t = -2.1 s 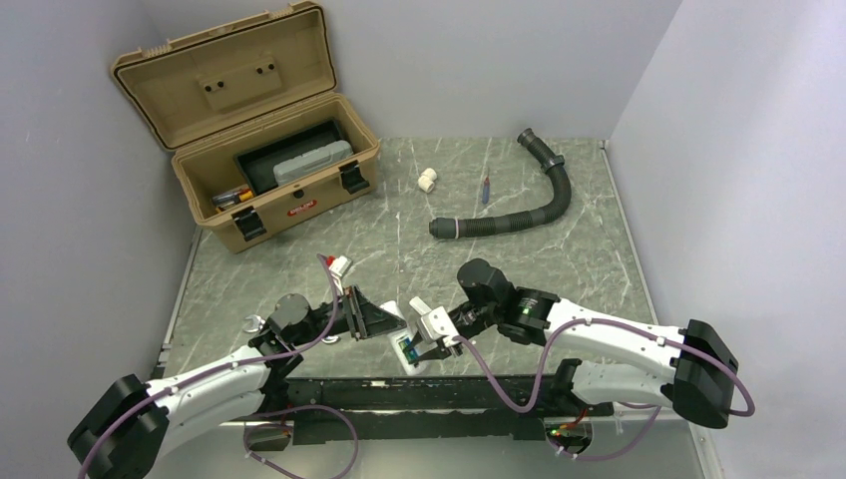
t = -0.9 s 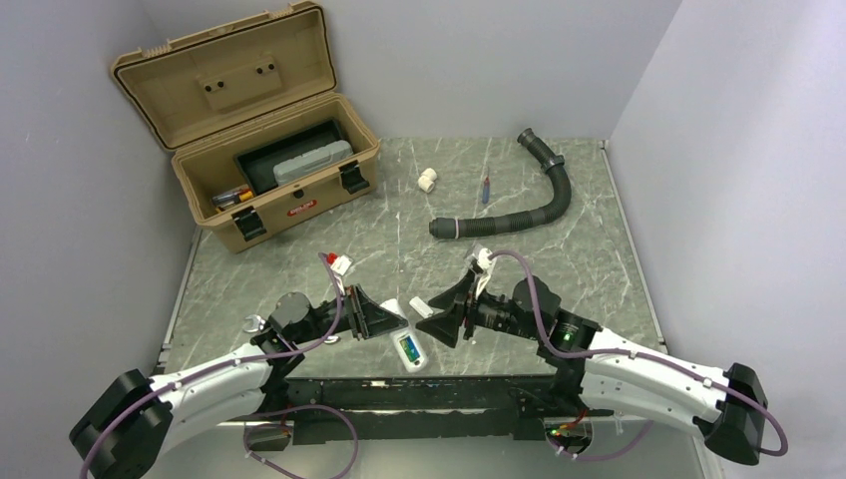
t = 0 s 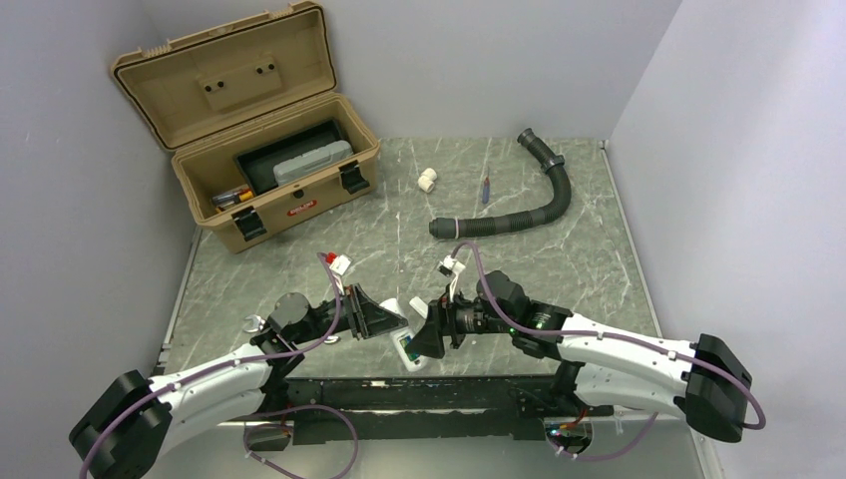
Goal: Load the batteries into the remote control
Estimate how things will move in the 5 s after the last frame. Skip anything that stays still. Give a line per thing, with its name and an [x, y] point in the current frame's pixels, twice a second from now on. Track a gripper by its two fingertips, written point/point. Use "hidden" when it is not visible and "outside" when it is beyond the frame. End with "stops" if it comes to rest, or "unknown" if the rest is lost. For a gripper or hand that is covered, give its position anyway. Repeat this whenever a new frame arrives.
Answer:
robot's right gripper: [405, 347]/[419, 332] [404, 344]/[412, 336] [404, 346]/[408, 341] [403, 346]/[408, 341] [404, 342]/[411, 335] [414, 335]/[422, 323] [421, 332]/[424, 326] [419, 366]/[418, 349] [418, 371]/[412, 350] [415, 365]/[409, 345] [413, 366]/[407, 346]

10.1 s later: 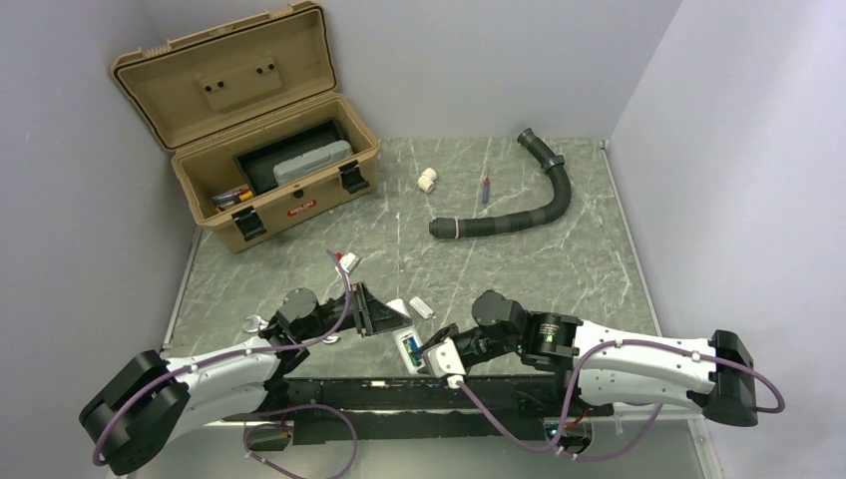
robot's right gripper: [417, 370]/[411, 355] [416, 371]/[410, 356] [414, 369]/[409, 355] [413, 366]/[408, 353] [409, 368]/[404, 355] [410, 366]/[404, 353] [406, 367]/[401, 354] [406, 365]/[400, 352] [406, 363]/[400, 351] [405, 363]/[401, 355] [402, 357]/[399, 352]

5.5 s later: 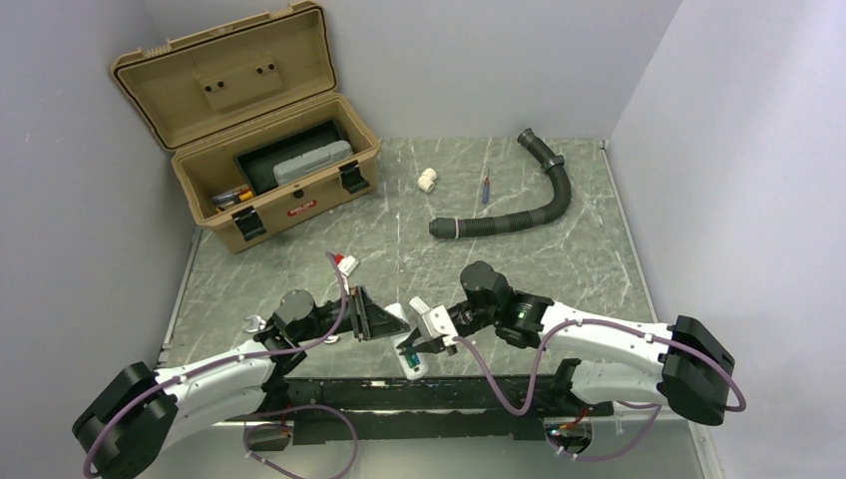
robot's right gripper: [399, 352]/[397, 348] [401, 350]/[399, 344] [420, 348]/[418, 325] [424, 330]/[438, 317] [412, 345]/[424, 335] [408, 361]/[416, 350] [405, 362]/[412, 352] stops

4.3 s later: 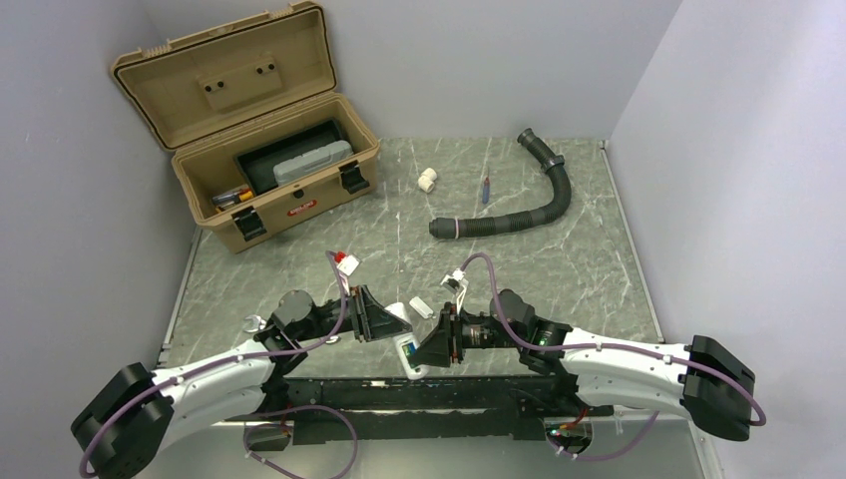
white remote control: [406, 341] [405, 340] [404, 338] [404, 337] [404, 335] [393, 337] [377, 337] stops
robot's left gripper: [411, 323]/[411, 324] [410, 323]/[411, 324] [409, 320]/[410, 321] [409, 318]/[410, 319] [406, 318]/[408, 318] [389, 321]/[393, 321] [374, 322]/[378, 320] stops
robot's right gripper: [408, 358]/[411, 354] [407, 359]/[410, 355] [407, 355]/[410, 351] [408, 353]/[412, 348] [409, 354]/[419, 338] [426, 320]/[446, 308] [428, 329]/[449, 312] [421, 321]/[436, 306] stops

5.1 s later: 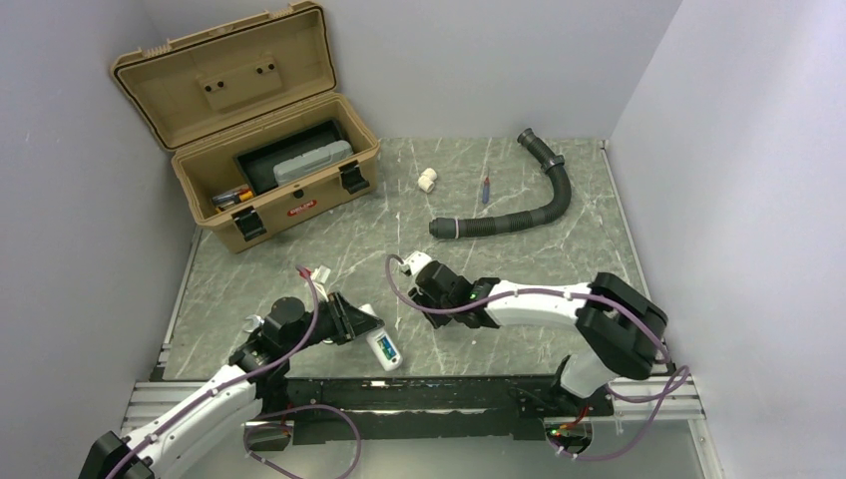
white remote control: [379, 337] [382, 318] [379, 310] [379, 310] [378, 310] stops
white battery cover: hidden [422, 295] [396, 303] [386, 311] [383, 314] [382, 316] stops
robot's left gripper: [378, 322]/[382, 321] [377, 303]/[380, 301] [373, 295]/[376, 292] stops
robot's right gripper: [427, 314]/[434, 307] [427, 304]/[434, 297] [403, 312]/[409, 304] [395, 321]/[402, 312] [394, 323]/[400, 314] [395, 328]/[401, 319] stops

